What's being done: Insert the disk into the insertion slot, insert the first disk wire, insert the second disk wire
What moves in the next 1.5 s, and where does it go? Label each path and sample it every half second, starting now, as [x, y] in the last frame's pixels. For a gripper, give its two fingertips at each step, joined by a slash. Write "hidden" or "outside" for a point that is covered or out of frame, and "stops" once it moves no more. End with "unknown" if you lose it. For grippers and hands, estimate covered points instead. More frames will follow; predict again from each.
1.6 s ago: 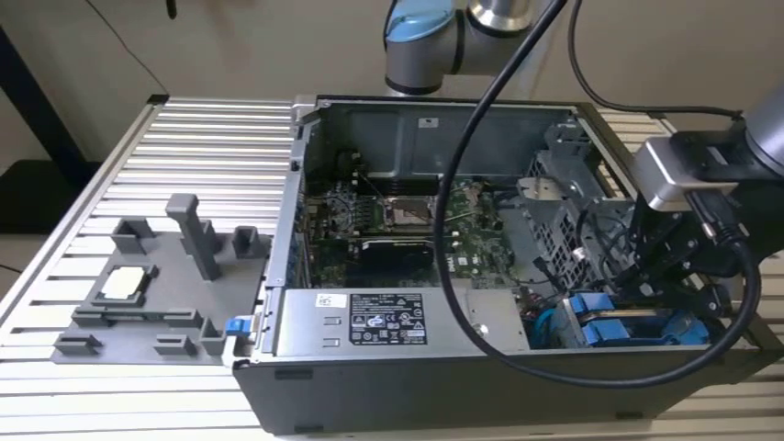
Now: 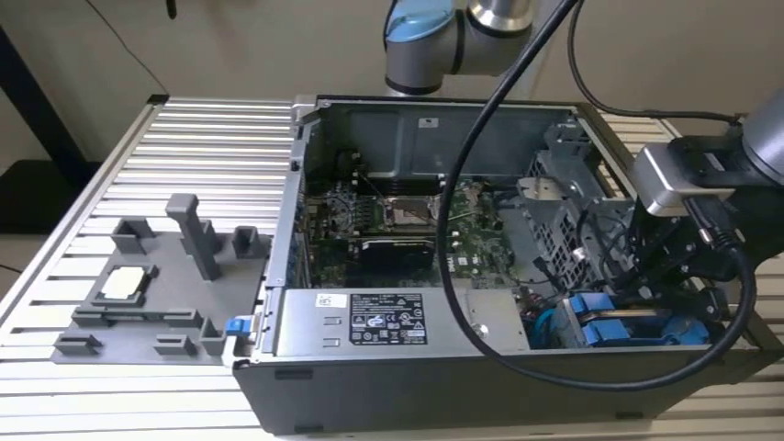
gripper: [625, 288]/[627, 294] [624, 283]/[630, 296] [633, 273]/[639, 286] [640, 264]/[647, 278]

